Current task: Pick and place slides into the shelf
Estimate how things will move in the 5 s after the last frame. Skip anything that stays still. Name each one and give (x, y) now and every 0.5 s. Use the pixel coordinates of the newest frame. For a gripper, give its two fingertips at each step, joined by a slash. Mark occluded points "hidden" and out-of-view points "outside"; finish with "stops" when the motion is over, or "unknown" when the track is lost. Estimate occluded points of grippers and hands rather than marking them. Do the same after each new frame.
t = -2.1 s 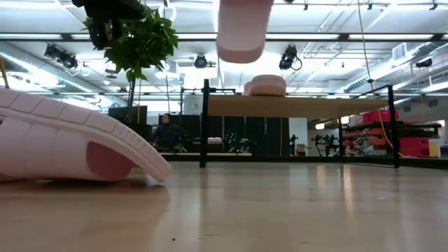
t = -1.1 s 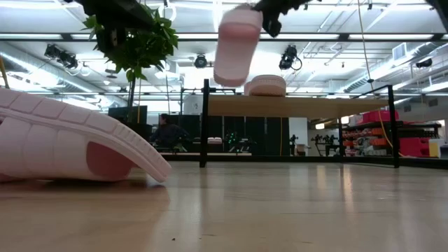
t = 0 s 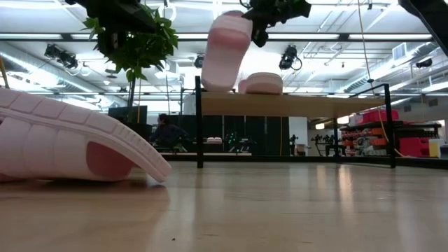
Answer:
pink slide sandal: (226, 52) (227, 22) (225, 15) (227, 24) (219, 23) (214, 20) (205, 13) (204, 11) (204, 11) (214, 26) (222, 41)
robot's left gripper: (155, 32)/(155, 30) (155, 32)/(155, 29) (160, 33)/(162, 29) (169, 34)/(171, 29) (179, 21)/(182, 8) (184, 33)/(190, 9) (184, 41)/(192, 18) (187, 33)/(189, 26) (188, 29)/(191, 22) (200, 32)/(202, 24) (213, 48)/(216, 40)
robot's right gripper: (242, 14)/(241, 17) outside outside outside outside outside outside outside outside outside outside

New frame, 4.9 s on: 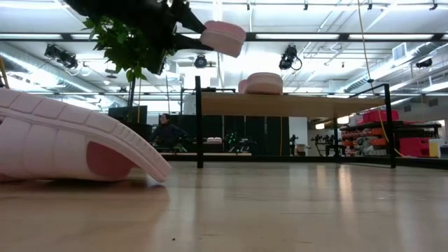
pink slide sandal: (223, 39) (219, 58) (219, 65) (220, 70) (221, 75) (222, 73) stops
robot's left gripper: (213, 47)/(216, 39) (214, 60)/(217, 54) (215, 68)/(218, 61) (216, 75)/(219, 69) (216, 77)/(221, 66) (219, 73)/(224, 61) (220, 71)/(225, 57) (220, 71)/(226, 56) (220, 72)/(228, 51) (221, 70)/(228, 48) (221, 67)/(229, 42)

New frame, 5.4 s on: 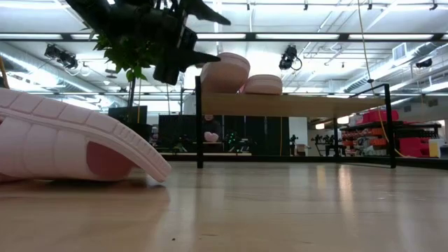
robot's left gripper: (219, 59)/(229, 24) (195, 52)/(209, 15) (168, 1)/outside outside outside stops
robot's right gripper: outside outside (283, 2)/(275, 23) outside/(242, 4) (226, 44)/(222, 41) (223, 50)/(224, 46) (223, 70)/(224, 64) (226, 65)/(227, 65) (229, 64)/(231, 63) (231, 62)/(233, 61) (233, 63)/(235, 61)

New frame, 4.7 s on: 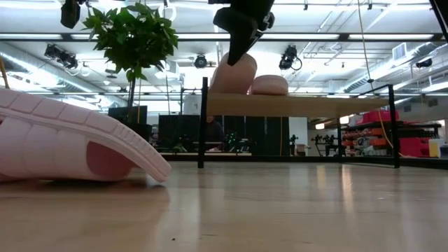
pink slide sandal: (233, 74) (233, 74) (233, 76) (231, 78) (227, 82) (227, 83) (227, 83) (227, 83) (224, 83) stops
robot's right gripper: (233, 62)/(235, 61) (233, 63)/(235, 62) (231, 66)/(232, 65) (224, 66)/(227, 66) (230, 70)/(236, 71) (260, 63)/(263, 63) (266, 84)/(269, 83) (268, 87)/(268, 87) (264, 82)/(264, 82) (264, 79)/(264, 79) (263, 76)/(263, 75)

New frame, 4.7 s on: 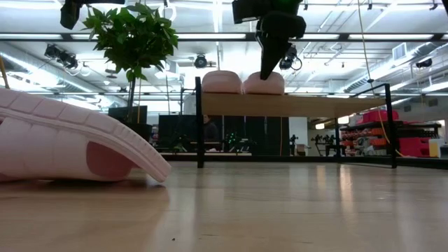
robot's left gripper: (125, 1)/outside (125, 2)/outside (124, 3)/(125, 1) (124, 2)/(125, 1) (124, 4)/(125, 2) (124, 6)/(125, 3) (126, 15)/(128, 5) (99, 53)/(100, 37) (74, 49)/(75, 35) outside (37, 15)/(35, 5)
robot's right gripper: (263, 77)/(263, 77) (263, 76)/(263, 76) (265, 76)/(263, 76) (264, 80)/(263, 79) (262, 78)/(261, 79) (260, 66)/(258, 66) outside outside outside/(316, 4) outside/(411, 14) outside/(403, 19)

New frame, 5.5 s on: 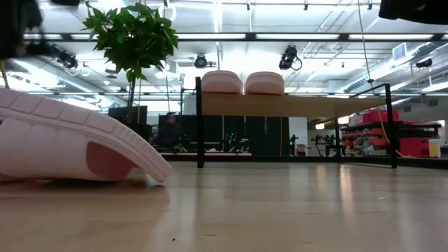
pink slide sandal: (62, 137) (62, 137) (62, 137) (62, 137) (65, 136) (68, 135) (75, 130) (127, 49) hidden hidden hidden
robot's left gripper: (13, 39)/(10, 32) (43, 13)/(41, 12) (12, 53)/(9, 53) (34, 60)/(3, 51) (39, 95)/outside (46, 118)/outside (57, 117)/(40, 121) (113, 50)/(109, 48) outside outside outside
robot's right gripper: outside/(387, 14) outside/(378, 14) outside/(370, 14) outside/(362, 14) outside/(356, 15) outside/(346, 21) outside/(344, 21) outside/(367, 30) outside outside outside

